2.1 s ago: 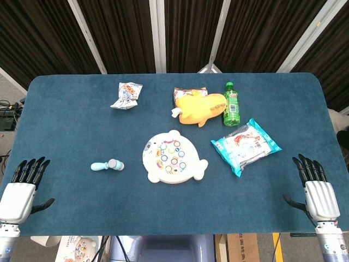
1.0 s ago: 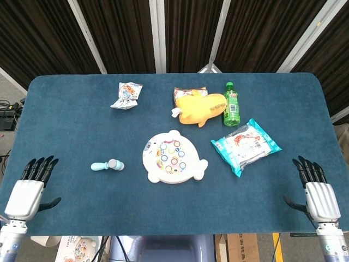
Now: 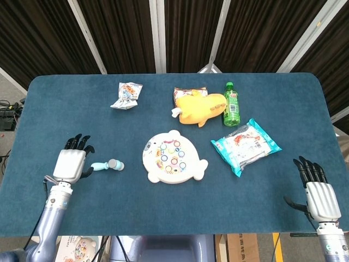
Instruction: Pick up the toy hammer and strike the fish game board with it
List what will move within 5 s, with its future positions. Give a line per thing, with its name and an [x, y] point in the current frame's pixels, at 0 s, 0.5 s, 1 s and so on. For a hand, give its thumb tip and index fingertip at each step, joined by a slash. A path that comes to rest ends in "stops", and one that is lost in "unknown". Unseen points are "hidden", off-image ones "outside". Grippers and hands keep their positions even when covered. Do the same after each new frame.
light blue toy hammer: [108, 165] [108, 165] [108, 165] [108, 165] [108, 165] [108, 164] [108, 161] [108, 153] [113, 146] [126, 138] [143, 137]
left robot hand: [92, 169]/[94, 152] [103, 168]/[105, 158] [106, 166]/[107, 159] [109, 166]/[109, 158] [110, 166]/[111, 157] [110, 166]/[111, 156] [110, 164]/[111, 153] [110, 157]/[110, 146] [115, 151]/[117, 139] [128, 144]/[131, 132] [144, 143]/[149, 131]

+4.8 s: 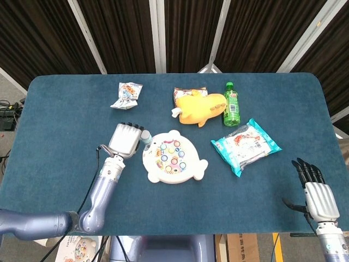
light blue toy hammer: [137, 136] [153, 139] [157, 141] [157, 140] [159, 140] [163, 142] [164, 144] [164, 144] [146, 138] [109, 152] [106, 159]
left robot hand: [138, 142]/[143, 129] [153, 145]/[159, 133] [158, 148]/[163, 135] [158, 147]/[163, 134] [161, 147]/[166, 134] [165, 149]/[170, 136] [165, 151]/[170, 138] [165, 151]/[170, 138] [148, 144]/[152, 131] [110, 157]/[113, 145] [107, 164]/[110, 153]

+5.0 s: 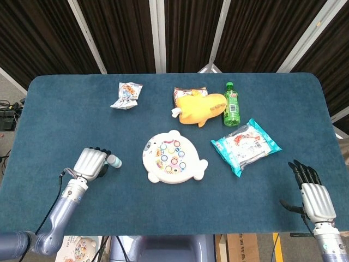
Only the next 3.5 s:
left robot hand: [107, 164]/[110, 153] [110, 168]/[114, 156] [112, 170]/[116, 157] [112, 170]/[115, 156] [111, 176]/[116, 155] [109, 175]/[114, 152] [88, 185]/[91, 153] [71, 193]/[73, 154]

